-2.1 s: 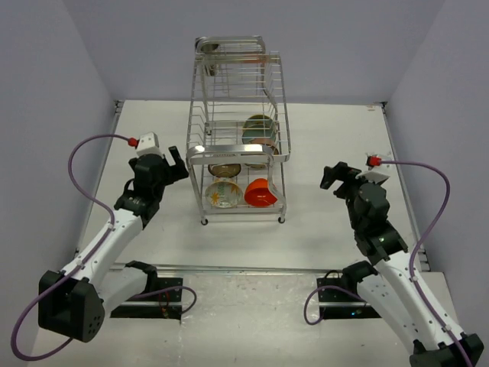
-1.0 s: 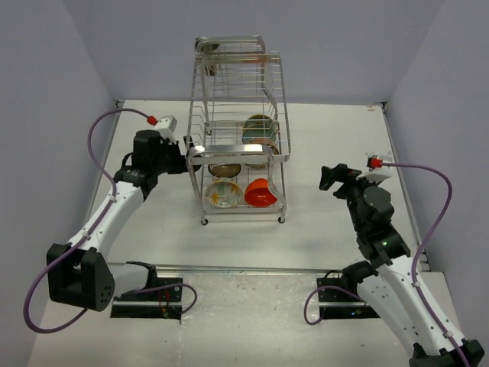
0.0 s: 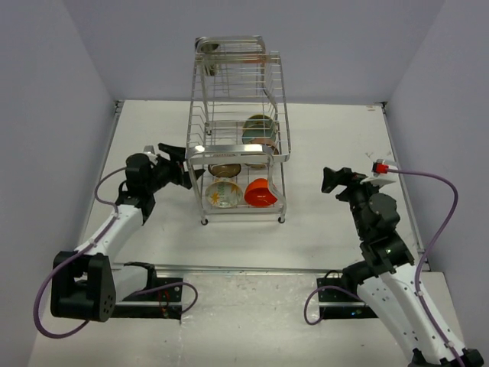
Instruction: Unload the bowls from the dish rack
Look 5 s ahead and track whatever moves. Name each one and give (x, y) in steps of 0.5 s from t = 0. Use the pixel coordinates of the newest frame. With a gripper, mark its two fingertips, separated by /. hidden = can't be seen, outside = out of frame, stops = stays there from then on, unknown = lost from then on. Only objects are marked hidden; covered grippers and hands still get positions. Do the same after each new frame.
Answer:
dark brown bowl: (225, 165) (225, 165) (225, 165) (225, 165) (225, 164) (225, 160) (224, 158) (214, 152) (199, 140) (166, 148) (138, 158)
robot's left gripper: (204, 168)/(201, 149) (218, 166)/(215, 148) (216, 161)/(214, 145) (217, 167)/(217, 152) (224, 162)/(224, 150) (229, 149)/(229, 147) (229, 148)/(229, 146) (223, 139)/(223, 138) (207, 134)/(207, 133) (170, 123)/(171, 122) (150, 156)/(151, 156)
robot's right gripper: (326, 168)/(352, 172) (326, 169)/(352, 172) (326, 170)/(352, 173) (326, 170)/(353, 173) (325, 171)/(351, 172) (325, 170)/(351, 171) (324, 170)/(351, 172) (323, 171)/(350, 172) (323, 171)/(349, 172) (320, 168)/(346, 170) (316, 149)/(343, 153)

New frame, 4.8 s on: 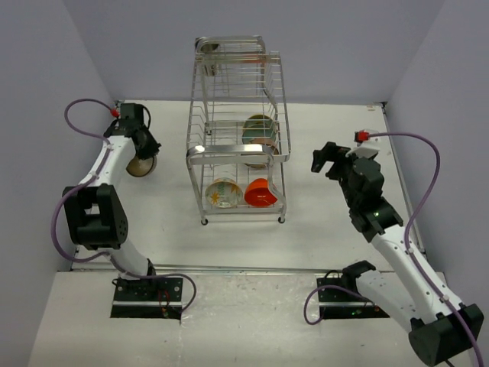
dark brown bowl: (141, 164) (133, 149) stops
robot's left gripper: (155, 153)/(156, 153) (145, 142)/(146, 142) (146, 143)/(147, 143) (145, 144)/(146, 144) (139, 145)/(149, 142) (132, 128)/(149, 122) (142, 128)/(157, 118) (149, 134)/(164, 127) (151, 135)/(166, 128) (156, 143)/(170, 134) (156, 143)/(170, 134)
robot's right gripper: (316, 151)/(343, 155) (314, 150)/(342, 154) (309, 148)/(336, 152) (303, 146)/(330, 148) (303, 143)/(329, 146) (297, 141)/(324, 142) (282, 147)/(305, 139) (270, 154)/(288, 144) (265, 152)/(282, 144) (281, 137)/(300, 145) (274, 137)/(269, 157)

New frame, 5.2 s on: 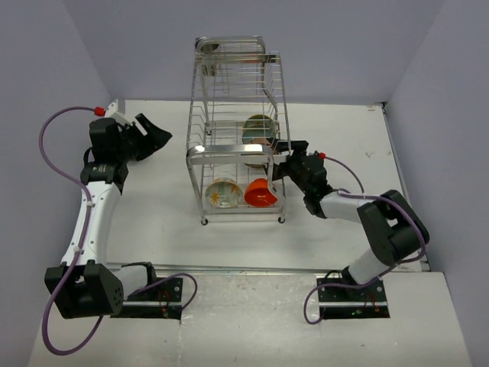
tan bowl: (261, 153) (261, 153) (261, 153) (261, 153) (260, 153) (259, 152) (264, 151) (268, 145) (275, 136) (306, 141) (341, 155)
pale green bowl: (259, 135) (259, 135) (259, 135) (259, 135) (259, 135) (259, 135) (265, 140) (271, 144) stops
metal wire dish rack: (238, 130) (238, 130) (238, 130) (238, 130) (238, 130) (238, 130) (248, 135) (258, 140) stops
white floral bowl: (224, 193) (224, 193) (224, 193) (224, 193) (224, 193) (224, 193) (232, 199) (240, 204) stops
orange bowl: (261, 193) (261, 193) (261, 193) (261, 193) (261, 193) (261, 193) (269, 198) (277, 203) stops
olive yellow bowl: (260, 128) (260, 128) (260, 128) (260, 128) (260, 128) (260, 128) (266, 132) (272, 136) stops
robot's right gripper: (267, 138)/(261, 158) (263, 124)/(256, 140) (268, 128)/(263, 144) (269, 137)/(266, 152) (263, 134)/(262, 144) (257, 137)/(257, 138) (263, 143)/(263, 144) (264, 133)/(264, 134) (273, 125)/(273, 126) (299, 131)/(300, 131) (334, 141)/(335, 142)

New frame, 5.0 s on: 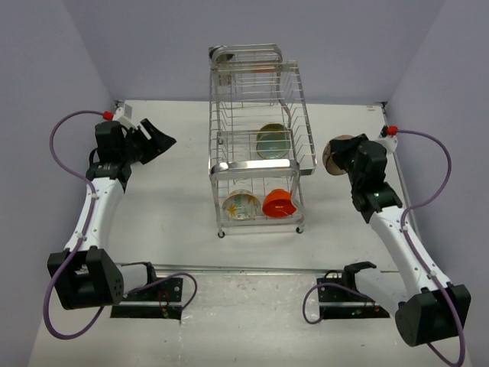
tan bowl: (339, 155) (358, 150) (362, 169) stops
robot's left gripper: (162, 148)/(174, 140) (162, 148)/(174, 140) (162, 148)/(174, 140) (163, 149)/(175, 141) (165, 151)/(178, 143) (167, 151)/(179, 143) (172, 153)/(184, 146) (190, 176)/(200, 171) (200, 192)/(210, 188) (207, 204)/(215, 199) (218, 193)/(222, 183)
robot's right gripper: (333, 140)/(334, 141) (346, 134)/(347, 135) (347, 159)/(349, 160) (348, 164)/(349, 164) (350, 165)/(351, 165) (347, 165)/(355, 166) (336, 134)/(358, 139) (319, 154)/(335, 161) (303, 185)/(313, 190) (309, 187)/(317, 191) (311, 187)/(319, 191)

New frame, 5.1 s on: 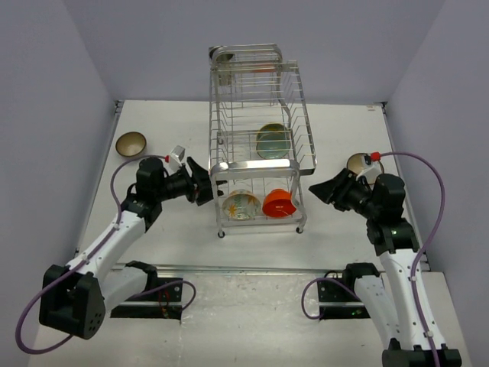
robot's left gripper: (223, 191)/(226, 180) (238, 189)/(241, 176) (236, 193)/(239, 180) (189, 169)/(195, 158) (154, 184)/(166, 176) (167, 190)/(180, 182) (172, 164)/(178, 154) (177, 151)/(179, 140) (173, 142)/(176, 131) stops
robot's right gripper: (311, 187)/(319, 191) (314, 188)/(323, 191) (315, 189)/(324, 192) (315, 192)/(325, 195) (315, 194)/(325, 196) (313, 185)/(322, 189) (304, 135)/(304, 144) (271, 112)/(272, 119) (276, 140)/(279, 147) (277, 137)/(280, 143) (279, 132)/(282, 139)

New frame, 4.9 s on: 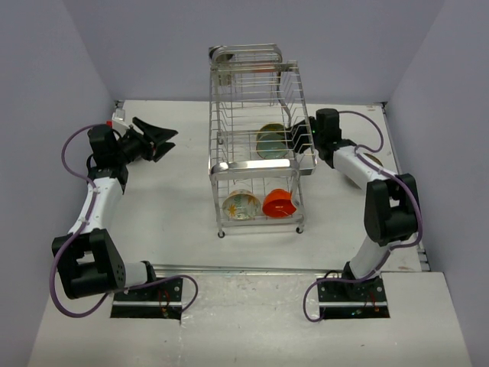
pale green bowl: (273, 145) (273, 145) (273, 145) (273, 145) (273, 144) (272, 142) (271, 140) (270, 139) (265, 137) (265, 147) (273, 158)
robot's right gripper: (279, 133)/(281, 139) (278, 124)/(280, 131) (283, 127)/(285, 134) (278, 130)/(280, 136) (274, 131)/(276, 137) (270, 130)/(272, 134) (269, 129)/(269, 131) (267, 128)/(267, 130) (263, 126)/(264, 127) (264, 136)/(264, 136) (273, 143)/(273, 144)

